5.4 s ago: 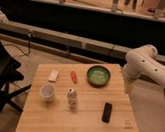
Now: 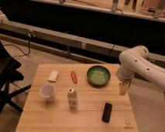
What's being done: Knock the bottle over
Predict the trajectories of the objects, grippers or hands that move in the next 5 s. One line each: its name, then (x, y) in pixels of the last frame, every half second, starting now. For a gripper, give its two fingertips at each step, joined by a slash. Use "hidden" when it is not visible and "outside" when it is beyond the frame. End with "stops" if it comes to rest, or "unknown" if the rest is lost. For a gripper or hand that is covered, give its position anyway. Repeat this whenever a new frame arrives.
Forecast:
robot's right gripper: (122, 95)/(117, 78) (121, 95)/(116, 78) (121, 95)/(116, 78) (120, 96)/(115, 78) (120, 96)/(115, 78) (119, 96)/(114, 79) (119, 96)/(114, 79) (118, 96)/(113, 79) (117, 95)/(113, 80) (107, 88)/(105, 84) (96, 92)/(95, 91)

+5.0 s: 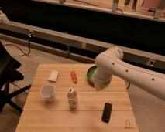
robot's right gripper: (96, 92)/(95, 91) (95, 91)/(95, 90) (90, 93)/(90, 92) (93, 93)/(92, 92) (88, 94)/(87, 93) (86, 94)/(86, 93) (86, 95)/(86, 94) (85, 95)/(84, 94) (84, 95)/(83, 94) (82, 95)/(82, 94) (82, 96)/(81, 95)

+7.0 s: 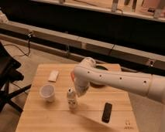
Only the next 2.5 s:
small white bottle: (72, 98) (71, 99) (70, 99) (69, 99) (68, 99) (67, 100)
robot's right gripper: (79, 96)/(79, 95) (79, 96)/(78, 95) (78, 97)/(78, 96) (76, 96)/(75, 95) (74, 96)/(73, 95) (72, 98)/(71, 96)

